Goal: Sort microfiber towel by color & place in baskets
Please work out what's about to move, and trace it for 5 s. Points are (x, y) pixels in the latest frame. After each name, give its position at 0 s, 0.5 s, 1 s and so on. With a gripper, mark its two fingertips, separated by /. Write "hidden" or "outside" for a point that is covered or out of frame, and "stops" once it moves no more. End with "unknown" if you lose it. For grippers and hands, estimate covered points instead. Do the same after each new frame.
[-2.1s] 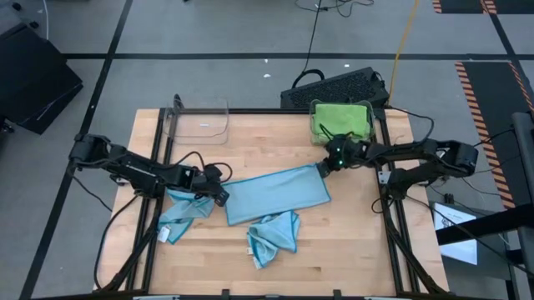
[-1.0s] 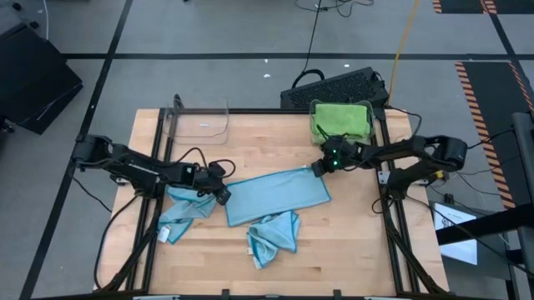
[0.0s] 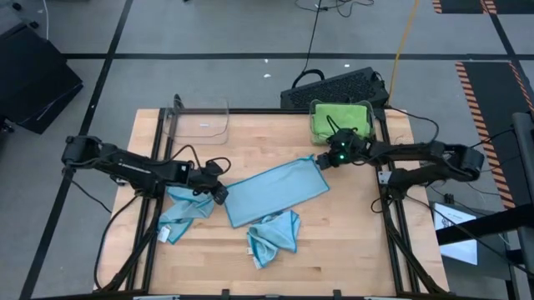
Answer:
robot's left gripper: (226, 189)/(226, 189) (233, 187)/(233, 187) (242, 161)/(242, 162) (245, 150)/(245, 152) (270, 136)/(271, 139) (279, 138)/(280, 142) (293, 145)/(295, 156) (307, 148)/(309, 158) (306, 149)/(308, 159) (307, 154)/(308, 159) (308, 159)/(308, 159)
robot's right gripper: (315, 162)/(315, 162) (329, 178)/(332, 178) (327, 190)/(336, 193) (323, 185)/(331, 191) (322, 184)/(327, 188) (328, 184)/(328, 185) (327, 182)/(327, 182) (326, 183)/(326, 183) (325, 183)/(325, 183) stops

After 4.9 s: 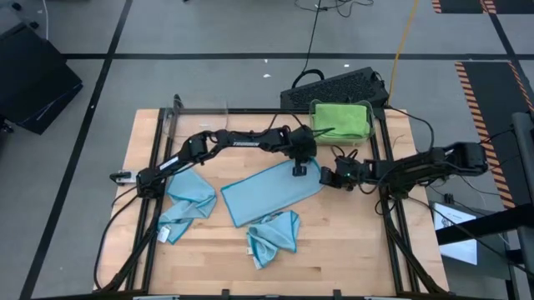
light blue microfiber towel: (274, 190) (275, 182) (282, 152) (279, 144) (280, 163) (285, 175) (284, 176) (270, 171) (269, 158) (267, 155) (266, 154)
robot's left gripper: (309, 160)/(309, 160) (308, 143)/(308, 143) (299, 120)/(299, 120) (282, 113)/(282, 113) (268, 146)/(268, 146) (266, 151)/(266, 151) (267, 164)/(267, 164) (262, 137)/(262, 137) (257, 123)/(257, 123) (253, 116)/(253, 117) (252, 121)/(252, 121)
robot's right gripper: (323, 182)/(323, 182) (318, 167)/(318, 167) (314, 135)/(314, 135) (313, 114)/(313, 114) (312, 139)/(312, 139) (303, 145)/(303, 145) (311, 163)/(311, 163) (289, 134)/(289, 134) (286, 123)/(286, 123) (284, 116)/(284, 116) (286, 117)/(286, 117)

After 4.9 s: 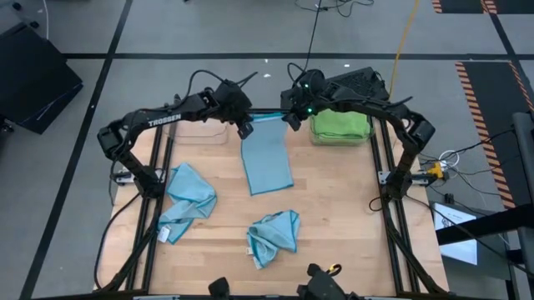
light blue microfiber towel: (266, 155) (269, 146) (270, 145) (270, 151) (270, 155) (270, 157) stops
robot's left gripper: (251, 119)/(251, 120) (258, 103)/(258, 104) (259, 108)/(259, 108) (256, 124)/(256, 124) (256, 140)/(256, 140) (256, 145)/(256, 145) (257, 144)/(257, 144) (254, 151)/(254, 151) (254, 156)/(255, 156) (254, 160)/(254, 160) (252, 165)/(252, 165)
robot's right gripper: (284, 118)/(284, 118) (294, 106)/(294, 106) (294, 111)/(294, 111) (291, 129)/(291, 129) (291, 143)/(291, 143) (291, 151)/(291, 151) (294, 142)/(294, 142) (291, 154)/(291, 154) (289, 160)/(289, 160) (289, 164)/(289, 164) (289, 171)/(289, 171)

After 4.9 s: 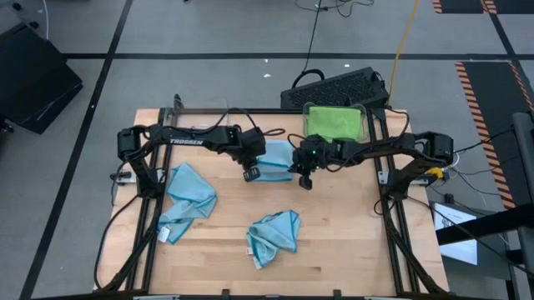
light blue microfiber towel: (271, 161) (272, 161) (272, 161) (272, 164) (271, 167) (271, 167) (271, 168) (271, 171) (275, 176) (279, 181) (280, 181)
robot's left gripper: (253, 163)/(253, 164) (252, 167)/(252, 167) (251, 164)/(252, 168) (239, 169)/(241, 177) (250, 151)/(254, 159) (263, 132)/(267, 146) (266, 138)/(269, 150) (256, 147)/(257, 154) (257, 163)/(257, 163) (264, 163)/(264, 163) (267, 174)/(267, 174)
robot's right gripper: (289, 170)/(289, 170) (288, 173)/(288, 173) (287, 176)/(287, 170) (287, 182)/(287, 175) (294, 177)/(296, 168) (307, 169)/(310, 161) (310, 172)/(314, 164) (311, 169)/(315, 161) (305, 161)/(309, 153) (296, 168)/(298, 156) (291, 165)/(290, 153)

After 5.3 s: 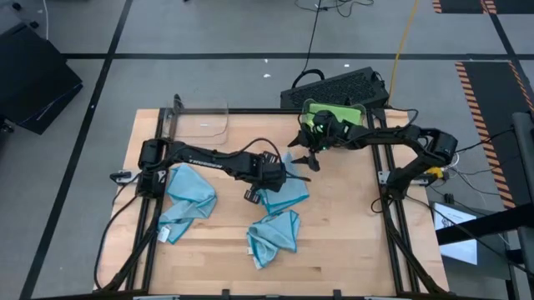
light blue microfiber towel: (280, 182) (280, 182) (280, 182) (281, 185) (283, 177) (284, 181) (287, 186) (287, 190) stops
robot's left gripper: (267, 178)/(267, 178) (270, 178)/(270, 178) (272, 183)/(271, 184) (271, 181)/(271, 181) (267, 157)/(267, 158) (268, 170)/(268, 171) (276, 185)/(276, 186) (285, 192)/(285, 194) (283, 189)/(286, 199) (277, 170)/(283, 176) (271, 173)/(282, 181)
robot's right gripper: (291, 161)/(288, 147) (287, 165)/(283, 150) (286, 167)/(281, 155) (287, 165)/(286, 163) (294, 152)/(294, 152) (298, 165)/(298, 165) (304, 176)/(304, 175) (309, 183)/(309, 182) (311, 189)/(310, 187) (324, 192)/(322, 181) (328, 187)/(327, 177)

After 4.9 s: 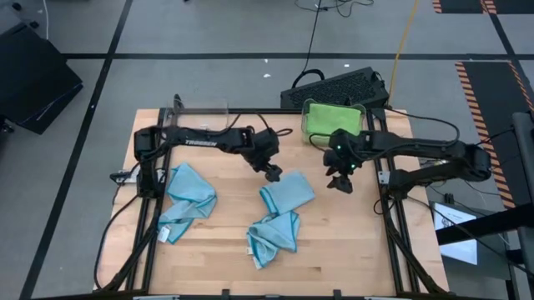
robot's left gripper: (268, 172)/(279, 180) (277, 177)/(287, 184) (287, 177)/(292, 184) (290, 192)/(290, 193) (286, 189)/(287, 190) (286, 193)/(286, 194) (286, 190)/(286, 190) (281, 173)/(283, 178) (287, 160)/(289, 172) (289, 175)/(290, 183) (287, 180)/(287, 180)
robot's right gripper: (327, 187)/(327, 176) (319, 190)/(322, 183) (313, 195)/(320, 190) (310, 194)/(320, 192) (304, 186)/(314, 185) (300, 190)/(309, 189) (300, 191)/(303, 190) (299, 183)/(299, 183) (304, 182)/(304, 182) stops

